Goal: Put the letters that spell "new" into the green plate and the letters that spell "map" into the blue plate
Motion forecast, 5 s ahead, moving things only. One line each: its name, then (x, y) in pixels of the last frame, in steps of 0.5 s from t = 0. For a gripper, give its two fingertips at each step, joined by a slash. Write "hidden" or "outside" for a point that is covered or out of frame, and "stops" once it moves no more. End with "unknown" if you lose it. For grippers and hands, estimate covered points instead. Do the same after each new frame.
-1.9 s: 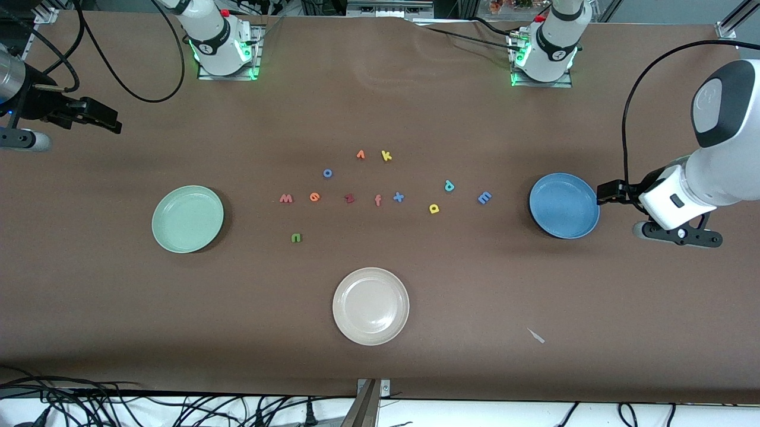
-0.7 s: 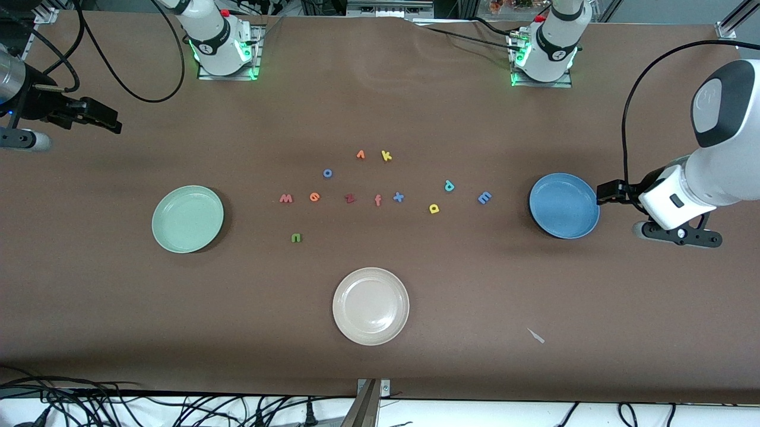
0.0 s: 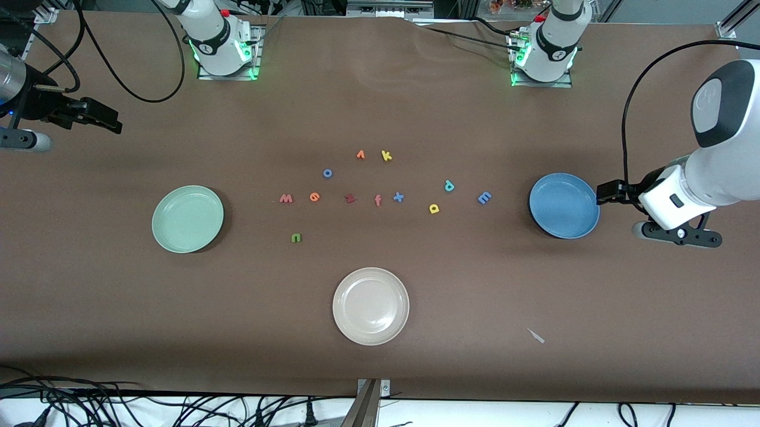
robot's right gripper: (74, 125)/(119, 129) (74, 125)/(119, 129) (74, 125)/(119, 129) (76, 125)/(121, 129) (77, 125)/(122, 129) (77, 125)/(122, 129) (77, 125)/(122, 129) (77, 125)/(122, 129) (75, 125)/(121, 129) (76, 127)/(122, 130) (89, 132)/(134, 134)

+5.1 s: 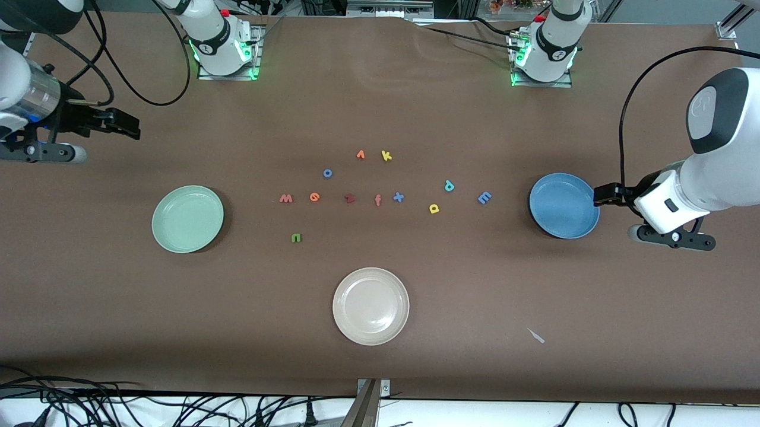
robot's left gripper: (596, 201)/(638, 208) (596, 202)/(637, 208) (586, 202)/(626, 209) (527, 199)/(563, 204) (488, 198)/(519, 203) (472, 195)/(500, 201) (470, 191)/(497, 197) (472, 192)/(490, 197) (473, 195)/(489, 199) (472, 197)/(488, 201) (475, 199)/(483, 201)
robot's right gripper: (92, 133)/(137, 135) (109, 139)/(153, 140) (152, 151)/(193, 156) (187, 161)/(225, 168) (232, 182)/(265, 191) (257, 212)/(287, 222) (273, 225)/(302, 236) (278, 230)/(307, 239) (281, 234)/(308, 241) (286, 238)/(305, 242) (289, 239)/(302, 242)

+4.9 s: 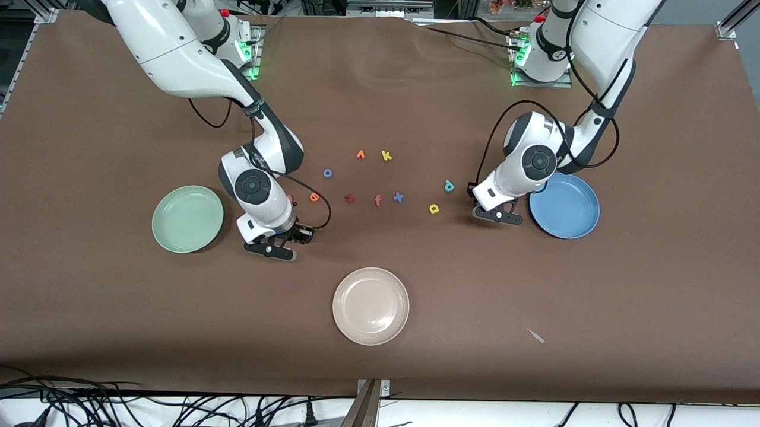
robot's left gripper: (475, 199)/(484, 201) (475, 206)/(483, 207) (497, 212)/(506, 213) (560, 210)/(570, 212) (588, 202)/(596, 204) (579, 205)/(587, 207) (558, 207)/(588, 214) (487, 190)/(519, 193) (438, 181)/(466, 180) (435, 180)/(457, 180) (438, 186)/(459, 185)
robot's right gripper: (289, 238)/(303, 242) (290, 239)/(300, 241) (290, 239)/(299, 241) (280, 238)/(289, 240) (247, 229)/(257, 230) (206, 214)/(216, 213) (197, 209)/(222, 210) (239, 203)/(268, 210) (278, 195)/(304, 208) (293, 190)/(317, 205) (302, 192)/(325, 208)

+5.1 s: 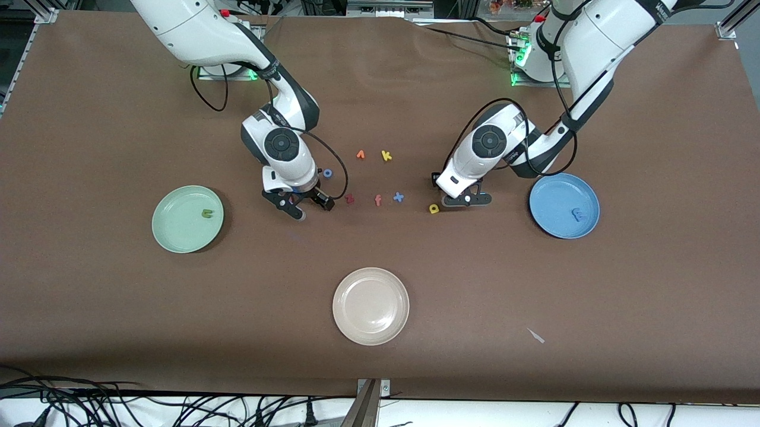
robot's left gripper: (439, 186)/(457, 185) (442, 186)/(451, 186) (443, 191)/(453, 191) (483, 210)/(493, 209) (554, 209)/(564, 210) (564, 205)/(574, 208) (532, 208)/(562, 211) (451, 206)/(481, 202) (425, 209)/(453, 199) (423, 211)/(446, 202) (425, 213)/(442, 207)
robot's right gripper: (303, 192)/(325, 207) (310, 198)/(321, 206) (313, 199)/(321, 205) (310, 205)/(317, 209) (277, 210)/(285, 215) (228, 210)/(238, 213) (192, 209)/(202, 211) (191, 205)/(216, 212) (226, 197)/(250, 214) (257, 195)/(273, 220) (279, 197)/(289, 224)

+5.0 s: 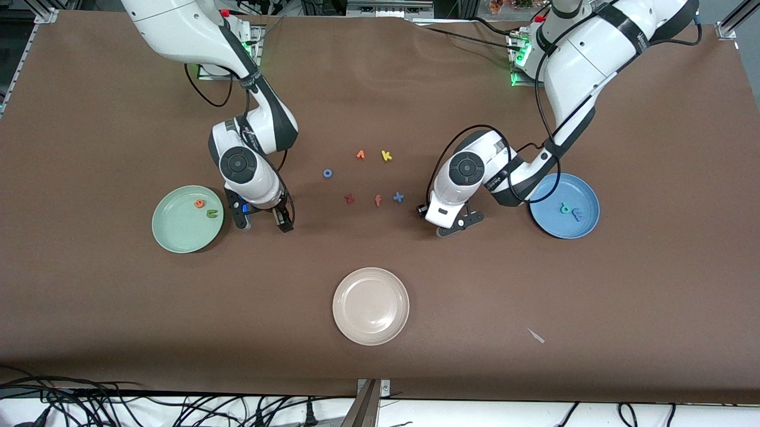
pinkish-red letter w: (286, 198) (286, 198) (286, 198) (286, 198) (286, 198) (286, 198) hidden hidden hidden (181, 202) (182, 202)
robot's left gripper: (425, 213)/(442, 207) (428, 213)/(439, 209) (432, 216)/(440, 213) (492, 211)/(501, 208) (552, 210)/(561, 210) (550, 215)/(561, 215) (569, 228)/(604, 227) (579, 243)/(619, 241) (590, 243)/(631, 245) (607, 240)/(650, 244) (599, 245)/(640, 249)
robot's right gripper: (279, 197)/(289, 224) (283, 195)/(291, 223) (282, 190)/(289, 217) (282, 188)/(288, 211) (284, 194)/(288, 207) (284, 198)/(287, 206) (251, 191)/(256, 198) (191, 188)/(199, 193) (167, 190)/(181, 198) (156, 177)/(187, 194) (164, 168)/(200, 182)

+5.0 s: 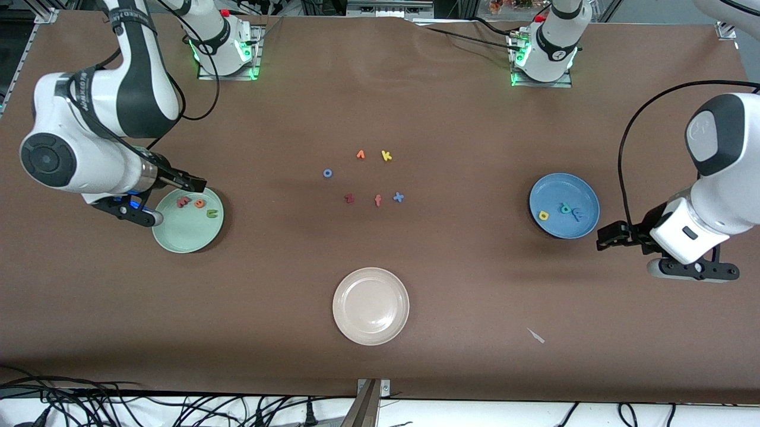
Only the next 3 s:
robot's right gripper: (164, 168)/(200, 182) (149, 164)/(191, 172) (76, 149)/(123, 153) (51, 144)/(100, 148) (52, 154)/(100, 158) stops

